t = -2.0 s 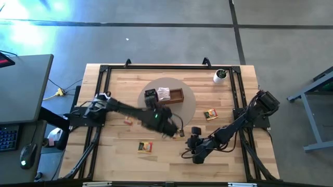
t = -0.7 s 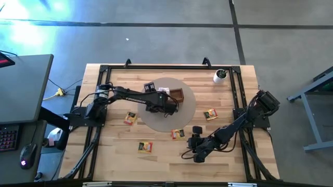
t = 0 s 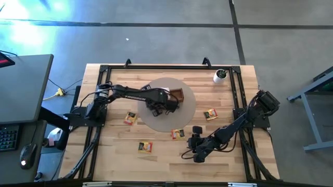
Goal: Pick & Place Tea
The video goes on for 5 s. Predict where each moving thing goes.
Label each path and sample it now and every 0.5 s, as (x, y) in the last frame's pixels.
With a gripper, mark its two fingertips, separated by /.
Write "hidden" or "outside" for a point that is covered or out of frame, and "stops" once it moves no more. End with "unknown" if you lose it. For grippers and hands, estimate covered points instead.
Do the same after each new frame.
yellow tea packet: (211, 114) (211, 114) (211, 114) (211, 114) (211, 114) hidden (205, 123) (203, 124) (201, 125) (198, 124) (198, 125)
robot's left gripper: (149, 96)/(151, 101) (147, 101)/(151, 106) (136, 108)/(141, 112) (148, 124)/(152, 128) (149, 124)/(152, 128) (149, 124)/(153, 128) (158, 130)/(161, 134) (161, 129)/(164, 134) (184, 130)/(187, 133) (187, 124)/(190, 126) (185, 118)/(189, 120)
robot's right gripper: (187, 147)/(187, 143) (185, 145)/(185, 140) (201, 128)/(201, 123) (207, 115)/(208, 110) (209, 113)/(211, 109) (198, 123)/(199, 121) (207, 120)/(208, 118) (211, 120)/(211, 120) (208, 124)/(209, 124) (203, 127)/(203, 127) (198, 128)/(198, 128)

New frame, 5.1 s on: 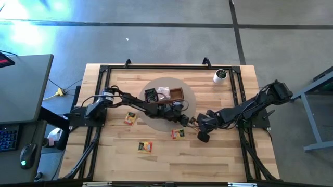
robot's left gripper: (186, 118)/(189, 120) (190, 121)/(193, 123) (192, 123)/(195, 125) (190, 123)/(191, 124) (193, 117)/(196, 121) (188, 119)/(192, 123) (190, 122)/(193, 126) (190, 123)/(192, 124) (190, 120)/(190, 120) (181, 96)/(181, 96) (178, 90)/(178, 90)
robot's right gripper: (200, 129)/(200, 129) (200, 130)/(200, 130) (198, 132)/(198, 132) (199, 136)/(199, 136) (199, 135)/(199, 135) (199, 134)/(199, 134) (196, 128)/(196, 128) (196, 127)/(196, 127) (194, 132)/(194, 132) (194, 136)/(194, 136) (194, 135)/(194, 135)

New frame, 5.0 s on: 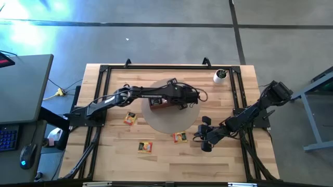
robot's left gripper: (178, 90)/(178, 90) (178, 92)/(179, 93) (179, 93)/(180, 98) (167, 95)/(171, 100) (162, 107)/(166, 115) (139, 115)/(144, 121) (161, 133)/(165, 137) (172, 135)/(175, 139) (176, 136)/(179, 141) (175, 136)/(178, 141) (172, 137)/(176, 142)
robot's right gripper: (194, 135)/(194, 135) (194, 135)/(194, 135) (194, 135)/(194, 135) (194, 135)/(194, 135) (193, 136)/(193, 135) (193, 143)/(193, 140) (188, 138)/(189, 133) (184, 135)/(186, 131) (183, 136)/(184, 133) (185, 139)/(186, 136) (192, 140)/(194, 138)

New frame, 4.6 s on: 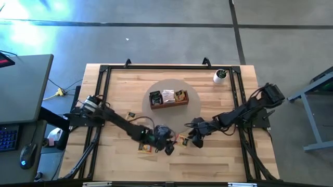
robot's left gripper: (174, 137)/(177, 142) (172, 137)/(176, 142) (174, 140)/(178, 144) (178, 140)/(181, 145) (182, 140)/(185, 145) (174, 137)/(179, 142) (172, 139)/(176, 143) (180, 137)/(183, 142) (180, 134)/(184, 139) (167, 126)/(171, 132) (166, 124)/(170, 130)
robot's right gripper: (188, 138)/(188, 135) (193, 141)/(194, 139) (189, 140)/(191, 138) (188, 139)/(190, 138) (187, 137)/(189, 136) (187, 137)/(189, 135) (186, 133)/(188, 132) (186, 134)/(188, 132) (184, 135)/(185, 133) (184, 132)/(184, 132) (187, 96)/(187, 96)

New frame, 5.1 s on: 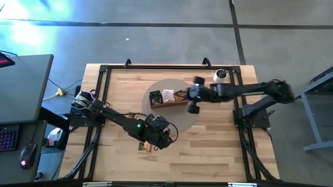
robot's left gripper: (166, 125)/(171, 130) (165, 125)/(170, 131) (164, 125)/(168, 131) (159, 124)/(164, 129) (155, 125)/(160, 130) (155, 125)/(160, 130) (152, 126)/(157, 131) (128, 133)/(134, 137) (129, 141)/(135, 143) (137, 143)/(141, 145) (138, 145)/(142, 147)
robot's right gripper: (186, 95)/(186, 95) (182, 98)/(182, 98) (181, 97)/(181, 93) (184, 94)/(183, 89) (184, 101)/(184, 99) (177, 97)/(177, 97) (181, 98)/(181, 98) (188, 114)/(188, 114) (184, 135)/(184, 135) (167, 147)/(167, 147) (154, 150)/(154, 150)

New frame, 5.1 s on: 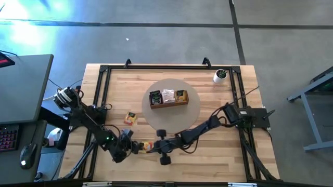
yellow tea packet: (146, 147) (146, 146) (147, 145) (155, 135) (173, 112) (182, 94) (181, 95) (181, 95) hidden (180, 95) (180, 95)
robot's left gripper: (139, 145)/(143, 146) (142, 145)/(146, 146) (144, 145)/(145, 146) (158, 143)/(158, 143) (174, 111)/(174, 111) (182, 92)/(183, 92) (179, 95)/(179, 95) (178, 94)/(179, 96) (180, 94)/(182, 98) (158, 96)/(161, 100) (135, 110)/(139, 114)
robot's right gripper: (153, 149)/(153, 149) (151, 147)/(151, 147) (151, 147)/(151, 147) (170, 131)/(170, 131) (202, 121)/(202, 121) (207, 126)/(207, 126) (211, 131)/(211, 130) (209, 132)/(209, 131) (207, 130)/(207, 130) (204, 131)/(204, 130) (206, 137)/(206, 137)

